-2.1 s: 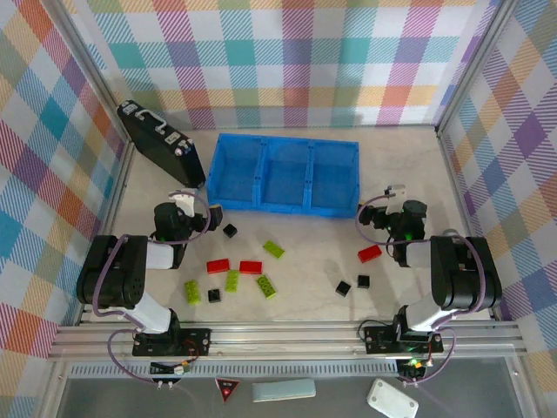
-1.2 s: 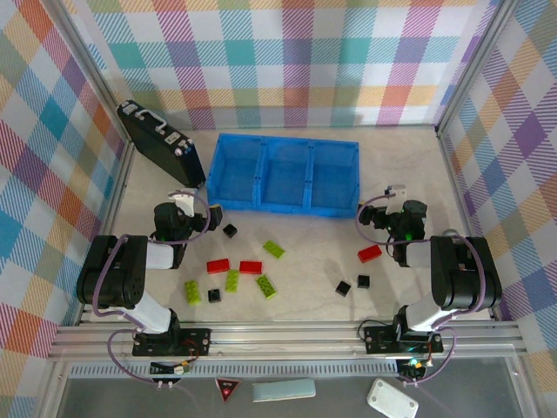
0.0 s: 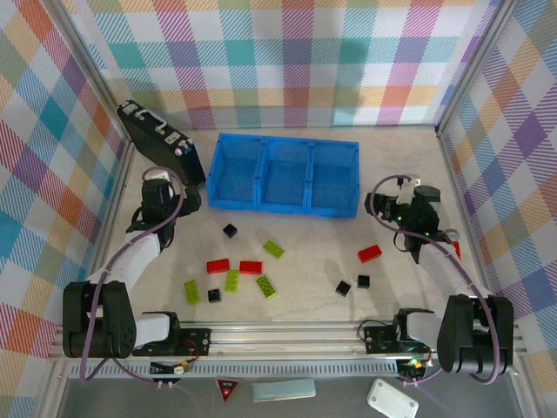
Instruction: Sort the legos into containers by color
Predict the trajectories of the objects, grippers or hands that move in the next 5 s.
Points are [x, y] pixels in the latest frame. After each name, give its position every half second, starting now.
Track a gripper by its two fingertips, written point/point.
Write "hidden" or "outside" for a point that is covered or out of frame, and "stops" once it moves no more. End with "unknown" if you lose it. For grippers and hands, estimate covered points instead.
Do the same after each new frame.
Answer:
red lego brick: [369, 253] [369, 253] [369, 253] [369, 253] [369, 253] [369, 253] [369, 252] [369, 241] [361, 214] [351, 198] [351, 190]
robot's left gripper: [161, 201]/[190, 192] [164, 196]/[193, 185] [170, 204]/[199, 199] [172, 203]/[200, 198] stops
robot's right gripper: [371, 195]/[396, 198] [371, 202]/[390, 210] [362, 227]/[381, 237] [367, 240]/[382, 257] [363, 244]/[376, 259] [362, 250]/[374, 262] [363, 251]/[371, 259] [369, 244]/[379, 251] [357, 216]/[367, 220] [342, 196]/[352, 198] [347, 193]/[356, 193]

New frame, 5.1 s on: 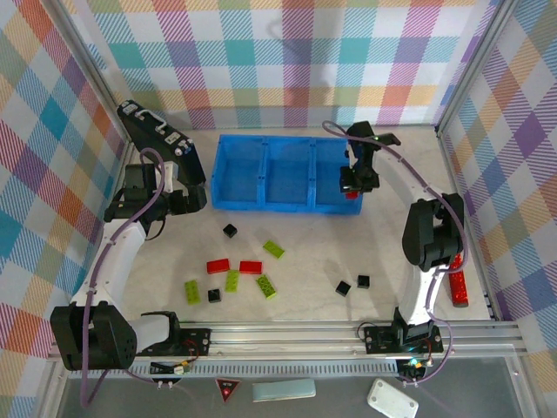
red lego brick: [352, 188] [352, 180] [342, 174] [338, 178] [337, 182] [337, 182] [337, 182] hidden hidden [337, 182] [337, 182]
robot's right gripper: [348, 191]/[357, 190] [349, 182]/[358, 181] [338, 177]/[347, 176] [334, 182]/[344, 181] [333, 185]/[344, 185] [333, 184]/[345, 184] [336, 178]/[349, 178] [334, 199]/[348, 198] [316, 229]/[330, 226] [289, 263]/[303, 258] [273, 288]/[287, 282]

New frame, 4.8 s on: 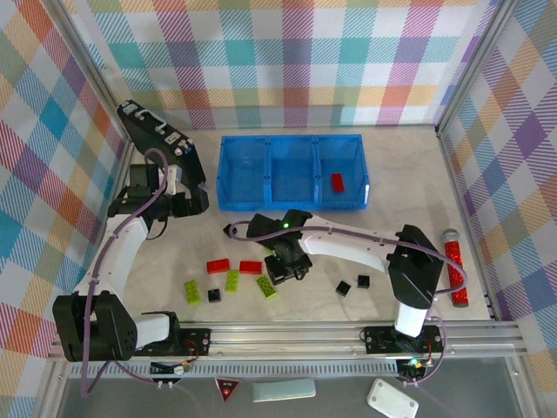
lime green lego brick: [265, 286] [265, 286] [265, 286] [266, 286] [267, 286] [281, 266] [301, 219] [291, 184] [285, 182] [280, 185] [278, 185]
robot's right gripper: [280, 279]/[294, 274] [265, 292]/[281, 285] [260, 292]/[276, 285] [263, 292]/[274, 286] [264, 291]/[273, 287] [278, 270]/[288, 266] [296, 224]/[307, 223] [287, 185]/[296, 186] [280, 182]/[289, 183] [276, 185]/[288, 187] [277, 171]/[290, 172]

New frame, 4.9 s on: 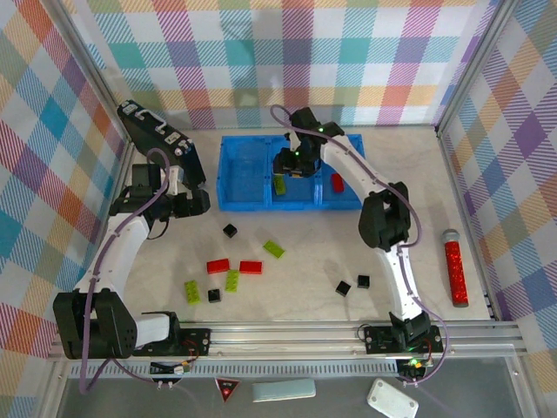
robot's left gripper: [177, 206]/[206, 202] [197, 220]/[226, 218] [209, 230]/[234, 228] [219, 231]/[238, 231] [221, 229]/[235, 230] [222, 219]/[234, 219] [223, 216]/[231, 217] [224, 217]/[230, 217] [223, 218]/[229, 218] [229, 186]/[235, 187] [243, 173]/[249, 174]
robot's right gripper: [276, 173]/[289, 175] [287, 178]/[301, 179] [299, 187]/[312, 188] [304, 193]/[317, 193] [305, 193]/[318, 193] [305, 193]/[318, 193] [305, 193]/[318, 193] [306, 192]/[318, 192] [307, 190]/[319, 190] [310, 189]/[323, 190] [318, 194]/[332, 195]

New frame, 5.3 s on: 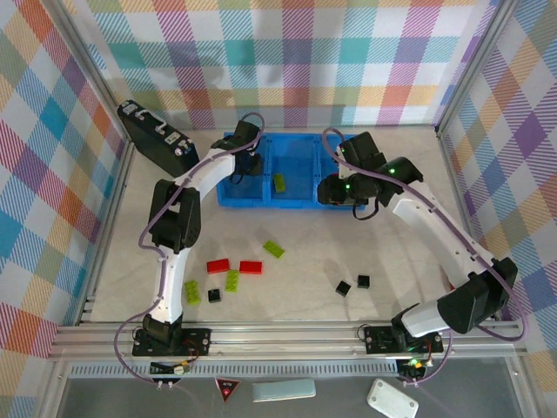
small black lego brick: [343, 288] [343, 288] [343, 288] [343, 288] [343, 288] [343, 288] [343, 288] [343, 288] [343, 288] [337, 282] [307, 251]
robot's left gripper: [247, 167]/[252, 168] [244, 168]/[253, 169] [245, 160]/[254, 161] [231, 169]/[241, 171] [214, 195]/[225, 197] [209, 202]/[220, 205] stops
robot's right gripper: [322, 196]/[335, 197] [324, 198]/[337, 198] [325, 201]/[338, 202] [328, 215]/[342, 215] [335, 237]/[349, 238] [339, 258]/[354, 261] [340, 279]/[357, 286] [335, 282]/[352, 291] [337, 285]/[349, 291] [337, 282]/[348, 287] [315, 249]/[326, 252]

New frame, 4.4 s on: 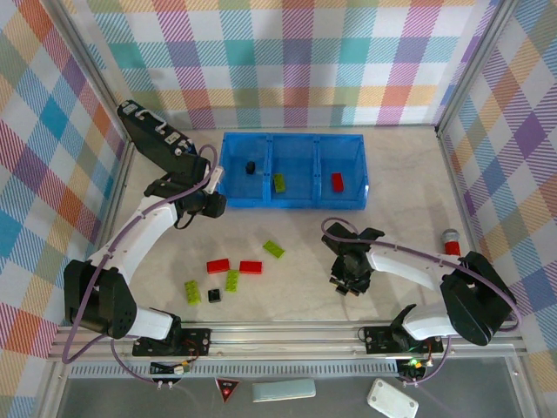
small black lego brick: [343, 288] [313, 257] [283, 227] [256, 201] [245, 194] [239, 191] stops
robot's left gripper: [209, 202]/[219, 205] [207, 203]/[218, 206] [207, 201]/[217, 203] [205, 200]/[216, 203] [205, 199]/[216, 202] [205, 199]/[216, 202] [205, 199]/[216, 202] [206, 201]/[217, 203] [213, 219]/[226, 219] [201, 254]/[224, 251] [204, 264]/[229, 261]
robot's right gripper: [338, 284]/[349, 290] [320, 255]/[330, 259] [282, 222]/[293, 223] [251, 200]/[261, 201] [236, 189]/[245, 189] [236, 193]/[245, 192] [236, 194]/[248, 193] [241, 184]/[255, 183] [268, 195]/[281, 194] [286, 203]/[300, 203] [289, 207]/[303, 207]

